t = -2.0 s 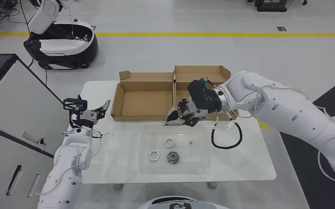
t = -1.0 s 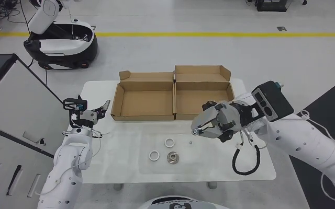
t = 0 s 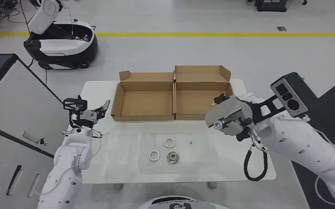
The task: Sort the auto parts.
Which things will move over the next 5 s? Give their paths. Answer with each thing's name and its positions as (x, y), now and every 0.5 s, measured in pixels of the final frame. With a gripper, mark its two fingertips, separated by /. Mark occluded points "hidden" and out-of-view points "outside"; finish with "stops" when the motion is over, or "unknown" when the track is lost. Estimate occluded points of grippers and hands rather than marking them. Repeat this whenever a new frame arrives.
small silver bolt: (218, 125) (223, 122) (228, 120) (227, 119) (204, 123) (208, 123) (218, 122) (216, 120) (237, 85) (236, 63) (207, 64)
robot's right gripper: (217, 119)/(216, 119) (242, 121)/(241, 120) (194, 126)/(194, 125) (236, 109)/(236, 108) (211, 112)/(210, 111) (200, 120)/(200, 119) (214, 117)/(214, 116) (214, 117)/(214, 116) (234, 83)/(233, 83) (237, 62)/(237, 61) (209, 62)/(209, 62)

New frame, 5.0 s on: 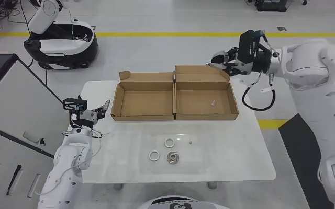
small silver bolt: (207, 64) hidden hidden hidden hidden hidden hidden hidden (205, 103) stops
robot's right gripper: (209, 62)/(209, 62) (196, 71)/(196, 70) (201, 84)/(201, 83) (201, 90)/(201, 90) (202, 95)/(202, 95) (204, 101)/(204, 100) (204, 104)/(203, 103) (203, 107)/(203, 101) (201, 105)/(201, 84) (198, 98)/(197, 72) (190, 89)/(190, 61)

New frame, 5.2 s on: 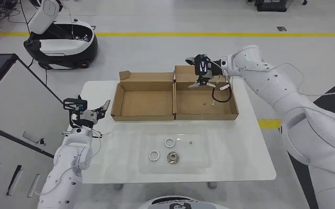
small silver bolt: (191, 143) (191, 143) (191, 143) (191, 143) (191, 143) (191, 143) (191, 143) (191, 146) (191, 150) (191, 150) hidden
robot's right gripper: (188, 90)/(187, 60) (191, 105)/(189, 70) (194, 121)/(188, 84) (189, 129)/(179, 95) (185, 136)/(177, 104) (184, 136)/(177, 104) (185, 143)/(187, 114) (184, 146)/(189, 120) (184, 140)/(188, 126) (184, 141)/(187, 124) (188, 150)/(190, 133)

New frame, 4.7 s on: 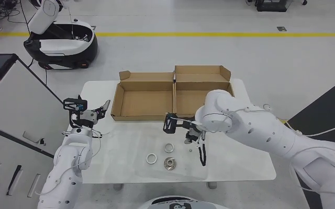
small silver bolt: (191, 150) hidden (191, 150) (190, 147) (190, 143) (190, 142) (190, 143) (190, 143) (189, 143) (189, 143) (185, 141)
clear plastic tray: (172, 159) (172, 159) (172, 159) (173, 156) (174, 153) stops
round metal flange: (170, 164) (170, 164) (170, 164) (171, 161) (172, 158) stops
robot's right gripper: (187, 144)/(189, 126) (189, 153)/(191, 136) (193, 154)/(195, 138) (194, 146)/(196, 131) (193, 141)/(195, 125) (191, 146)/(193, 133) (190, 148)/(191, 137) (189, 147)/(191, 137) (189, 146)/(190, 136) (190, 141)/(190, 140) (183, 141)/(183, 141)

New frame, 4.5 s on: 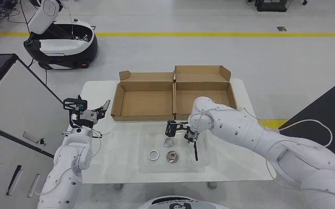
small silver bolt: (189, 143) (184, 141) (179, 140) (181, 131) (184, 123) (184, 122) (180, 125) (182, 124) (187, 121) (225, 110) (205, 113)
robot's right gripper: (190, 141)/(190, 140) (182, 141)/(182, 141) (178, 137)/(178, 137) (178, 136)/(178, 136) (186, 120)/(186, 120) (179, 124)/(179, 123) (179, 124)/(179, 124) (174, 122)/(174, 121) (181, 119)/(181, 119) (220, 107)/(219, 107) (201, 109)/(201, 108)

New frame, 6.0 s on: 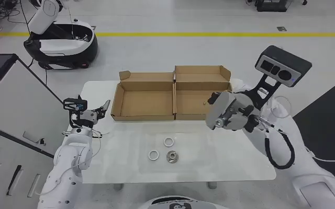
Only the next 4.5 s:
small silver bolt: (219, 123) (254, 129) (256, 129) (256, 130) (252, 115) (227, 86) (220, 63) (218, 60) (210, 64) (199, 69)
robot's right gripper: (215, 119)/(215, 118) (247, 124)/(246, 123) (249, 125)/(248, 124) (249, 125)/(248, 124) (249, 114)/(248, 113) (219, 81)/(219, 81) (221, 61)/(221, 61) (220, 58)/(220, 57) (207, 65)/(207, 65) (198, 68)/(198, 68)

